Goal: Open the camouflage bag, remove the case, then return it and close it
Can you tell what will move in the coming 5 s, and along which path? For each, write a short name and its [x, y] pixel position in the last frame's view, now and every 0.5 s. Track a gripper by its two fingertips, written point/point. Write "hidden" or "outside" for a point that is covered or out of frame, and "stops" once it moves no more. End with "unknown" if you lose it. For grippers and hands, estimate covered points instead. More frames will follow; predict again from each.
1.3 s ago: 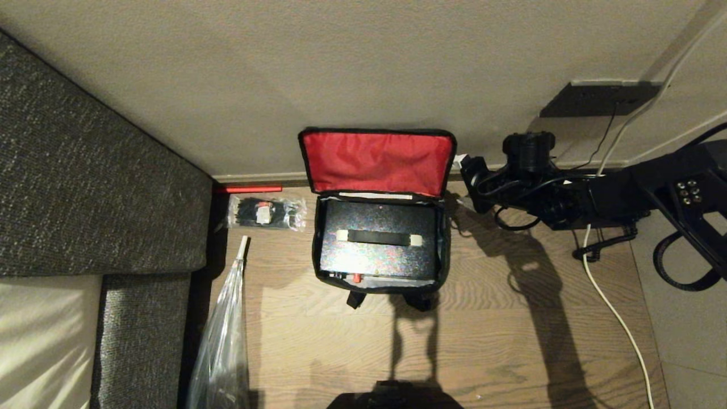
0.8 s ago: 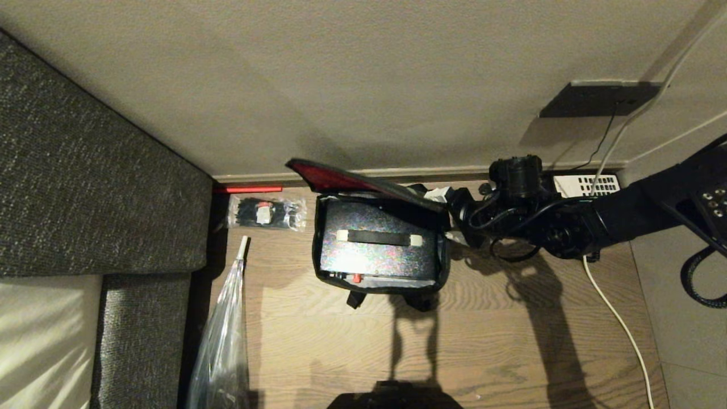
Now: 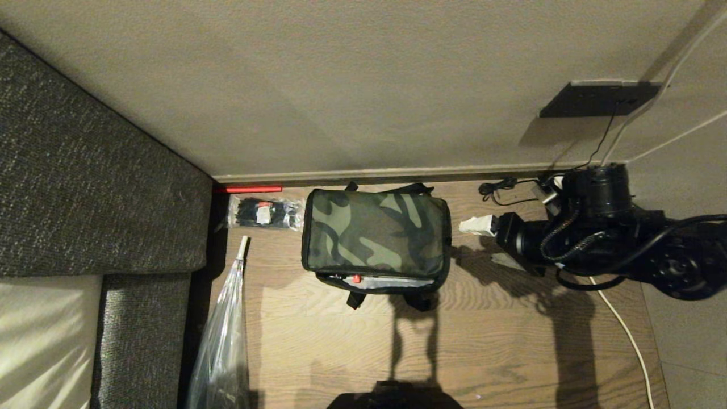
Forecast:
camouflage bag: [377, 242] [377, 242] [377, 242] [377, 242] [377, 242] [377, 243] [377, 248] [377, 252] [377, 262] [377, 278] [377, 294]
robot's right gripper: [455, 218]/[489, 244] [581, 278]/[602, 283] outside outside outside stops

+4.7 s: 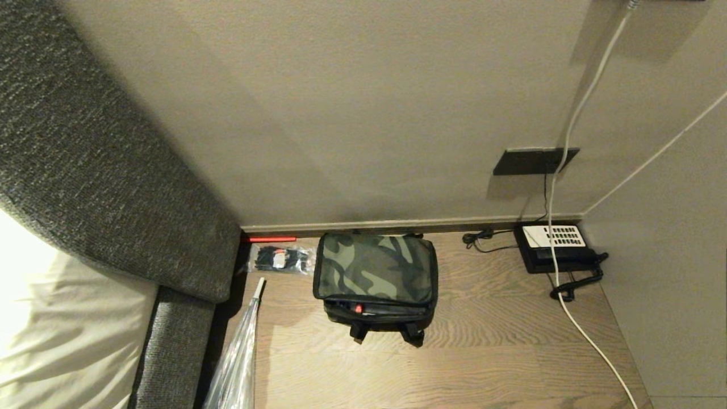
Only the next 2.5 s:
camouflage bag: [377, 283] [377, 299] [378, 315] [378, 331] [379, 347] [379, 361]

